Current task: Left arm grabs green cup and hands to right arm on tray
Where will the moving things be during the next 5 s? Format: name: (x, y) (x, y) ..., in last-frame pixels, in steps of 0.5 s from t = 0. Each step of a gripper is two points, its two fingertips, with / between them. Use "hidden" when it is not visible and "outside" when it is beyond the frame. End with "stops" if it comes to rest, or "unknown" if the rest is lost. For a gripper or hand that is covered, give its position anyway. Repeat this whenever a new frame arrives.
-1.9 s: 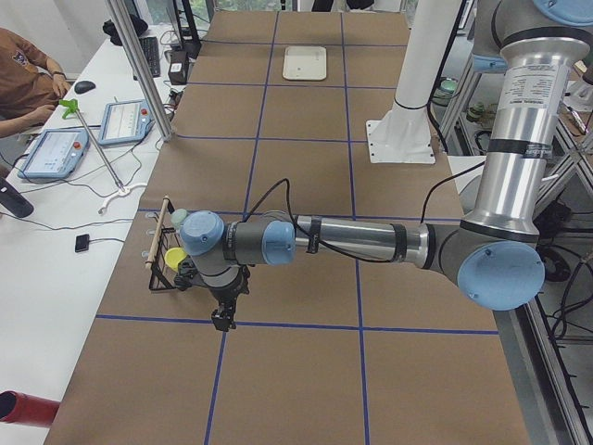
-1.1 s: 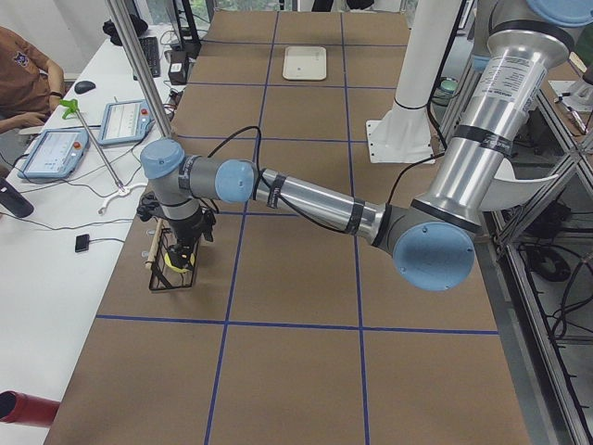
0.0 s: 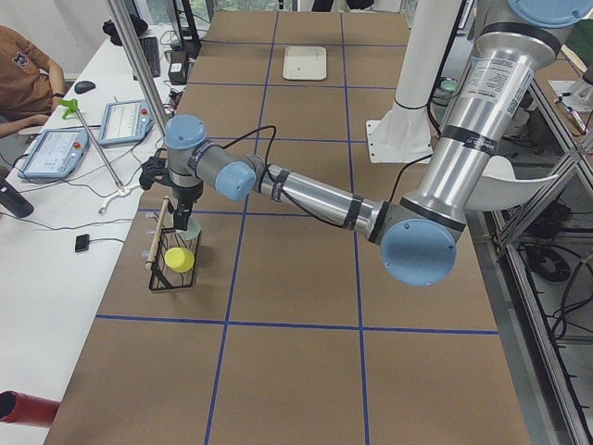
robot's left gripper: (184, 229)/(193, 204) (188, 218)/(190, 194) (192, 223)/(193, 201) (189, 231)/(190, 209) (190, 230)/(191, 209) (192, 231)/(192, 210) (191, 235)/(191, 214) (187, 234)/(189, 213) (184, 233)/(186, 212) (180, 230)/(182, 210) (180, 229)/(182, 208)

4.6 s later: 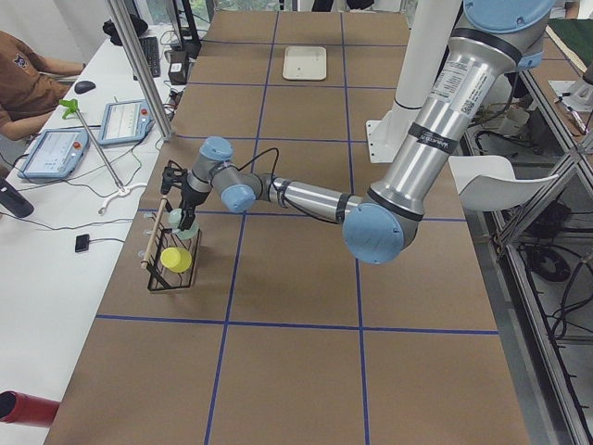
pale green cup: (183, 223) (183, 224) (184, 225) (184, 225) (184, 225) (183, 222) (181, 218) (179, 214) (174, 205) (169, 196) (171, 184)
robot's left gripper: (180, 230)/(182, 210) (180, 229)/(182, 208) (180, 228)/(182, 209) (180, 229)/(182, 209) (180, 230)/(182, 212) (180, 229)/(181, 214) (177, 223)/(178, 209) (175, 217)/(176, 202) (173, 206)/(174, 191) (162, 202)/(163, 185) (165, 188)/(165, 172)

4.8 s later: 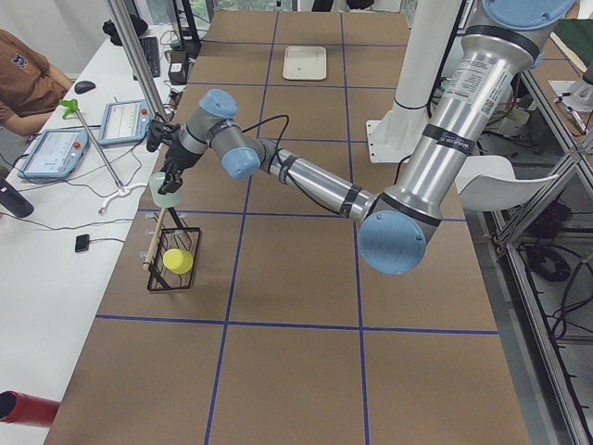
pale green cup: (166, 190) (181, 172) (196, 153) (207, 131) (215, 113) (230, 95) (250, 77) (261, 73) (266, 76) (272, 76) (278, 75)
robot's left gripper: (161, 194)/(162, 177) (175, 175)/(173, 158) (196, 160)/(191, 143) (210, 139)/(201, 123) (219, 121)/(206, 105) (241, 100)/(229, 85) (260, 84)/(250, 71) (267, 88)/(257, 77) (272, 88)/(262, 77) (274, 87)/(265, 76) (284, 87)/(274, 77)
robot's right gripper: (279, 6)/outside (269, 10)/(269, 3) (261, 15)/(263, 12) (259, 20)/(263, 21) (250, 26)/(255, 30) (246, 36)/(251, 42) (248, 36)/(252, 45) (255, 32)/(257, 42) (261, 28)/(261, 39) (272, 31)/(268, 45) (277, 29)/(272, 44)

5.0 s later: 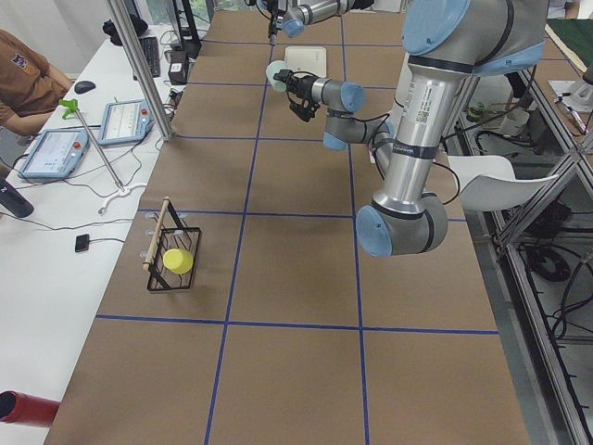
robot's right gripper: (277, 29)/(272, 44) (278, 33)/(273, 46) (277, 38)/(273, 52) (274, 42)/(270, 55) (277, 49)/(273, 61) (277, 53)/(274, 65) (278, 54)/(275, 65) (280, 54)/(276, 65) (281, 54)/(278, 66) (283, 55)/(280, 67) (286, 54)/(283, 66)

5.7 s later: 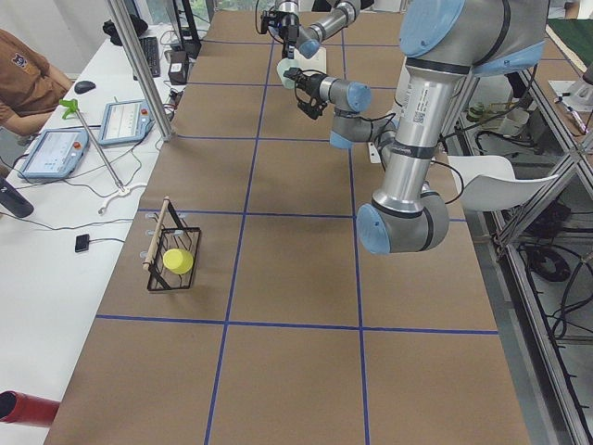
pale green cup: (288, 72) (288, 72) (286, 72) (284, 72) (281, 72) (269, 60) (256, 47) (252, 37) (260, 35) (269, 32) (280, 34)
robot's left gripper: (294, 84)/(284, 74) (294, 84)/(284, 74) (294, 84)/(284, 74) (297, 87)/(284, 74) (298, 87)/(284, 72) (299, 86)/(286, 69) (298, 93)/(289, 70) (291, 110)/(287, 85) (281, 117)/(277, 92) (270, 121)/(266, 96) (268, 126)/(264, 101)
robot's right gripper: (290, 58)/(286, 69) (290, 62)/(288, 69) (289, 64)/(288, 67) (289, 65)/(289, 66) (285, 63)/(285, 64) (262, 50)/(262, 51) (251, 40)/(251, 40) (249, 31)/(249, 31) (251, 33)/(251, 33) (260, 31)/(260, 31) (285, 37)/(285, 36)

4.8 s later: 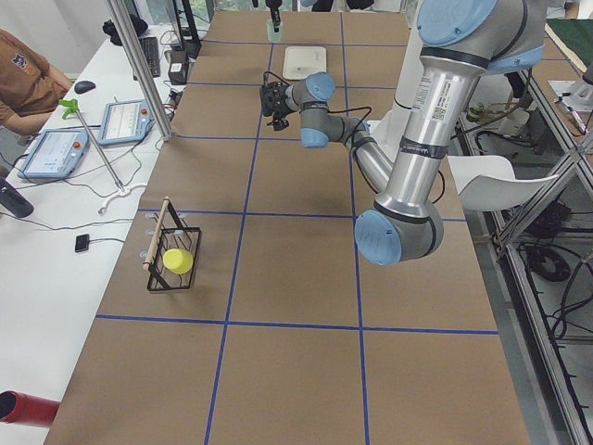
pale green cup: (274, 31) (292, 41) (300, 49) (303, 54) stops
robot's left gripper: (268, 124)/(264, 99) (268, 128)/(264, 103) (264, 146)/(264, 122) (257, 173)/(262, 151) (255, 197)/(263, 176) (251, 209)/(260, 187) (244, 235)/(259, 215) (245, 283)/(263, 261) (261, 326)/(275, 297) (267, 332)/(278, 300) (269, 322)/(279, 290)
robot's right gripper: (277, 32)/(277, 32) (297, 44)/(296, 43) (303, 50)/(303, 49) (306, 53)/(306, 53) (307, 56)/(304, 52) (298, 44)/(294, 35) (284, 23)/(282, 14) (280, 12)/(280, 3) (287, 11)/(288, 5) stops

